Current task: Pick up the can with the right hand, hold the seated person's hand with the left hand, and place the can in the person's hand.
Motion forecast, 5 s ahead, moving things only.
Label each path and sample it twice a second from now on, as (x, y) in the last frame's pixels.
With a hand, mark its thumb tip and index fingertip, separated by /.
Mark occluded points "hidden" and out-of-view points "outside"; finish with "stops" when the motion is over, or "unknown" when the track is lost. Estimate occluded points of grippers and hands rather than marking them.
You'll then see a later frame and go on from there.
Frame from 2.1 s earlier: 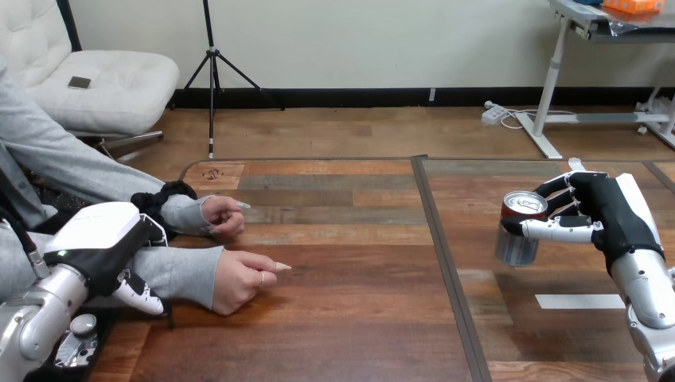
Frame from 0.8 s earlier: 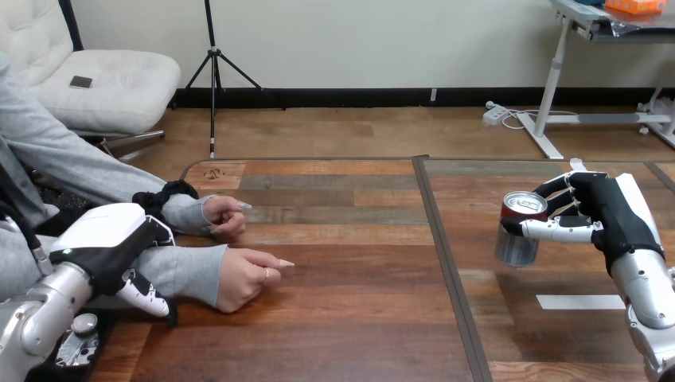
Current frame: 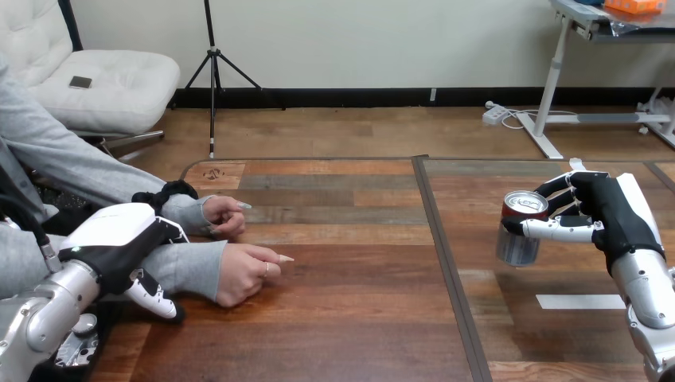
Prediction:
left robot hand: (180, 316)/(186, 247) (184, 313)/(190, 247) (187, 309)/(191, 248) (190, 305)/(192, 249) (190, 305)/(192, 250) (190, 303)/(191, 249) (192, 304)/(192, 249) (194, 303)/(193, 249) (195, 301)/(194, 248) (197, 299)/(196, 246) (206, 282)/(201, 229)
human hand (person's right, with ring) on the right: (291, 259)/(278, 273) (292, 260)/(278, 273) (293, 263)/(279, 277) (293, 266)/(279, 280) (292, 267)/(280, 281) (292, 266)/(279, 280) (293, 267)/(279, 280) (294, 266)/(282, 281) (295, 262)/(285, 279) (296, 256)/(289, 274) (303, 232)/(298, 249)

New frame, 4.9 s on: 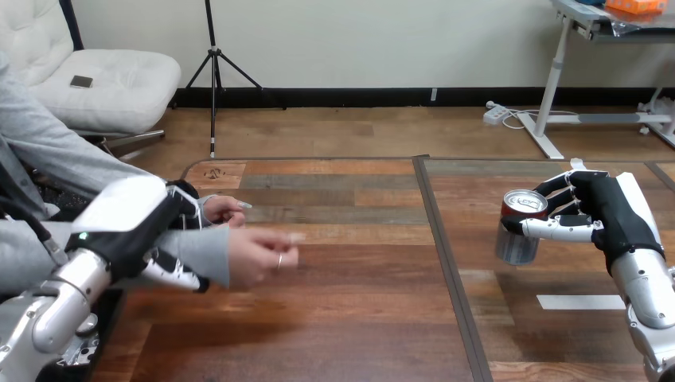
red and silver can: (520, 228) (520, 228) (520, 228) (516, 221) (507, 213) (494, 211) (483, 212) (471, 212) stops
left robot hand: (205, 285)/(200, 232) (213, 268)/(205, 215) (218, 264)/(209, 211) (221, 263)/(214, 209) (225, 263)/(218, 210) (232, 263)/(224, 209) (239, 263)/(231, 210) (246, 264)/(238, 210) (251, 265)/(246, 211) stops
right robot hand: (504, 223)/(534, 194) (503, 222)/(533, 193) (502, 222)/(532, 193) (499, 217)/(528, 186) (490, 211)/(520, 178) (477, 209)/(507, 176) (466, 209)/(496, 177) (455, 209)/(484, 177) stops
human hand (person's right, with ring) on the right: (301, 237)/(296, 255) (311, 211)/(306, 226) (316, 209)/(311, 222) (321, 211)/(315, 223) (325, 213)/(320, 225) (331, 215)/(329, 228) (338, 218)/(340, 235) (345, 222)/(352, 242) (351, 224)/(363, 247) (355, 223)/(366, 245) (355, 219)/(366, 238)

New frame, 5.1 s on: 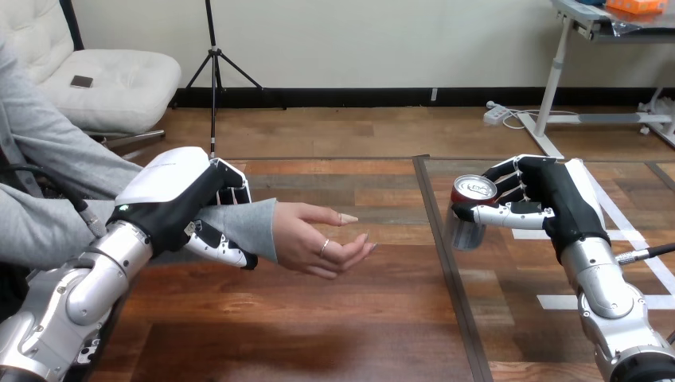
left robot hand: (253, 261)/(249, 208) (254, 260)/(250, 206) (253, 259)/(250, 205) (251, 256)/(248, 203) (250, 254)/(246, 200) stops
human hand (person's right, with ring) on the right: (355, 218)/(366, 236) (356, 216)/(367, 235) (356, 215)/(367, 230) (353, 209)/(364, 218) (352, 204)/(362, 212) (351, 200)/(360, 206) (349, 196)/(357, 201) (348, 192)/(354, 195) (347, 192)/(353, 196) (347, 195)/(354, 200) (347, 195)/(355, 202)

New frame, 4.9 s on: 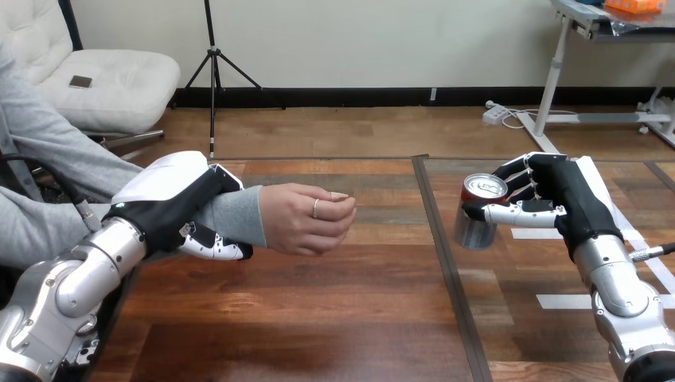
red and silver can: (481, 210) (481, 210) (481, 210) (474, 208) (467, 206) (448, 203) (426, 202) (406, 201) (393, 202) (378, 205) (365, 205)
left robot hand: (249, 250)/(242, 198) (250, 250)/(242, 198) (250, 250)/(242, 198) (249, 254)/(242, 203) (249, 259)/(243, 207) (254, 262)/(249, 209) (258, 263)/(253, 211) (261, 265)/(256, 213) (266, 265)/(259, 212) (271, 264)/(264, 211) (274, 264)/(265, 211)
right robot hand: (464, 208)/(493, 174) (464, 208)/(493, 174) (464, 208)/(493, 174) (457, 206)/(486, 172) (449, 204)/(480, 170) (433, 201)/(462, 166) (412, 201)/(439, 165) (393, 200)/(418, 163) (378, 201)/(404, 164) (363, 204)/(388, 166) (350, 205)/(374, 167)
human hand (person's right, with ring) on the right: (347, 195)/(354, 202) (348, 196)/(358, 205) (347, 198)/(358, 207) (346, 204)/(358, 213) (346, 209)/(358, 219) (349, 200)/(372, 233) (348, 193)/(382, 242) (342, 193)/(384, 247) (344, 198)/(386, 250) (348, 198)/(390, 248) (346, 199)/(384, 241)

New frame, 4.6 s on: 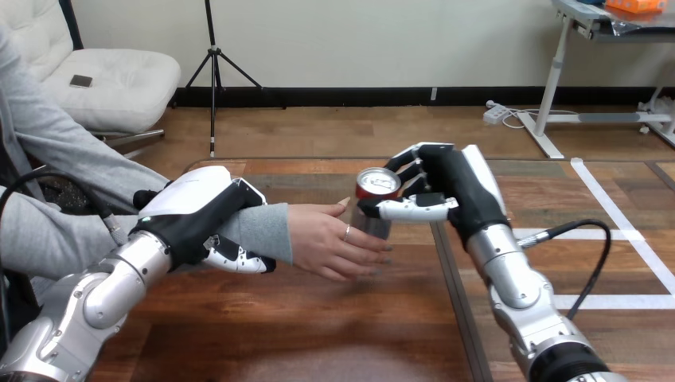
red and silver can: (374, 206) (363, 205) (354, 204) (351, 203) (349, 202) (347, 201) (344, 197) (347, 197) (349, 204) (351, 208) (346, 215)
left robot hand: (272, 264)/(265, 211) (274, 264)/(265, 211) (275, 264)/(266, 211) (274, 264)/(265, 210) (272, 264)/(264, 210) (271, 264)/(262, 210) (269, 263)/(262, 209) (271, 265)/(263, 207) (273, 271)/(267, 207) (286, 262)/(280, 198) (296, 248)/(285, 174)
right robot hand: (360, 205)/(385, 167) (347, 205)/(372, 167) (338, 206)/(362, 166) (335, 205)/(358, 165) (333, 204)/(356, 164) (331, 202)/(353, 163) (329, 190)/(348, 157) (334, 161)/(343, 148) (346, 140)/(343, 132) (362, 129)/(348, 118) (372, 125)/(351, 110)
human hand (person's right, with ring) on the right: (349, 198)/(390, 247) (346, 200)/(382, 239) (342, 200)/(376, 234) (339, 198)/(373, 232) (337, 197)/(372, 230) (336, 196)/(371, 229) (334, 194)/(373, 225) (337, 194)/(378, 225) (339, 201)/(380, 233) (339, 207)/(380, 240) (335, 214)/(374, 248)

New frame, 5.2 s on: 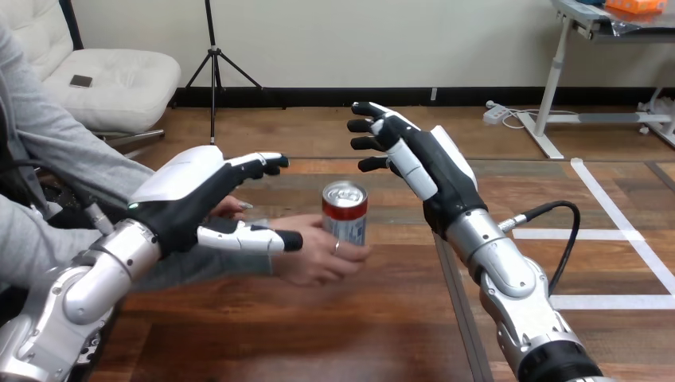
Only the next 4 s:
red and silver can: (344, 218) (334, 242) (310, 259) (276, 260) (254, 259) stops
left robot hand: (299, 242)/(287, 163) (283, 221)/(272, 157) (248, 194)/(256, 146) (211, 199)/(221, 151) (191, 219)/(201, 190) (193, 256)/(208, 224) (180, 256)/(194, 224) (168, 256)/(180, 224) (155, 256)/(166, 225)
right robot hand: (376, 123)/(352, 108) (394, 129)/(364, 109) (410, 149)/(374, 122) (446, 167)/(401, 141) (487, 190)/(430, 159) (516, 215)/(455, 184) (515, 222)/(451, 193) (514, 229)/(448, 203) (513, 235)/(445, 213)
human hand (person's right, with ring) on the right: (333, 216)/(371, 251) (323, 235)/(356, 271) (298, 250)/(333, 285) (267, 256)/(304, 284) (244, 256)/(282, 282) stops

